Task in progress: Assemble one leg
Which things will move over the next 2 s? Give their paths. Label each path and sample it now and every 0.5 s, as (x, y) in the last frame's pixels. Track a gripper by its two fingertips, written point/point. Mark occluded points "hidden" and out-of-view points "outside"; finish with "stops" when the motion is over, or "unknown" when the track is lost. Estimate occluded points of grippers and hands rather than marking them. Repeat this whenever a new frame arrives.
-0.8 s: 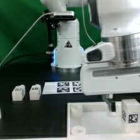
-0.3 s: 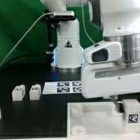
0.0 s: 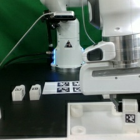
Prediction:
white table leg with tags: (130, 115) (129, 115) (129, 114) (124, 115) (124, 115)
white square tabletop: (105, 120) (105, 120) (104, 118) (100, 119) (100, 119)
gripper: (123, 111)/(137, 111) (128, 110)/(136, 115) (135, 109)/(135, 115) (133, 108)/(131, 118) (137, 98)/(136, 111)

